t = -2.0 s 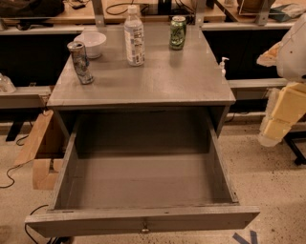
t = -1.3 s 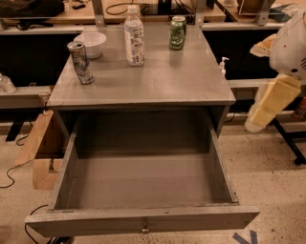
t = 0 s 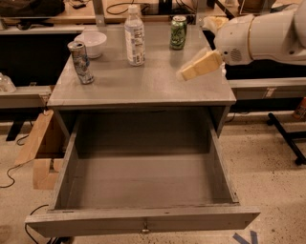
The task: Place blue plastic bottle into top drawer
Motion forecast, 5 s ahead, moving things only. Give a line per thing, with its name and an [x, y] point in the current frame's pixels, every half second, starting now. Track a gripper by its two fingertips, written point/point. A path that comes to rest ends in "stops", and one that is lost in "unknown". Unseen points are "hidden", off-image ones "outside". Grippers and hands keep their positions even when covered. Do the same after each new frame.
clear plastic bottle with white cap: [134, 38] [134, 38] [134, 38] [134, 38] [134, 38] [134, 38] [134, 38] [131, 37] [131, 32] [133, 31] [132, 40]
robot gripper with yellow fingers: [179, 76]/[205, 21] [175, 73]/[201, 18] [161, 66]/[189, 15] [141, 58]/[172, 13] [122, 49]/[156, 10] [115, 44]/[147, 18] [113, 41]/[139, 21] [116, 35]/[125, 25] [118, 32]/[127, 21] [118, 30]/[129, 17] [115, 39]/[127, 24]

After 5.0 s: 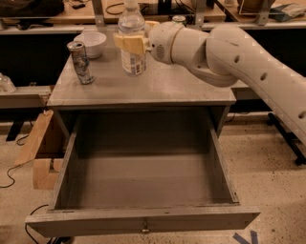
clear plastic bottle with white cap: [132, 40] [122, 70] [112, 95] [112, 100] [113, 114] [119, 131] [125, 139] [127, 147] [125, 152] stops
robot gripper with yellow fingers: [115, 39]/[127, 24] [104, 73]/[120, 52] [94, 102]/[109, 77] [94, 106]/[109, 82] [95, 121]/[109, 97] [103, 138]/[114, 114] [111, 146]/[120, 123] [115, 154]/[123, 132] [113, 159]/[121, 138] stops

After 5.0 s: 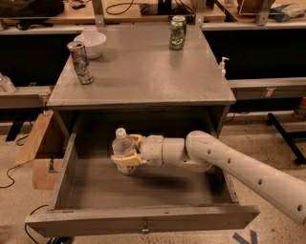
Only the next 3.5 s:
robot gripper with yellow fingers: [112, 159]/[120, 138] [113, 172]/[127, 129] [113, 177]/[129, 126] [123, 182]/[138, 128] [141, 183]/[153, 125] [154, 180]/[162, 120] [158, 182]/[162, 120] [189, 159]/[182, 94]

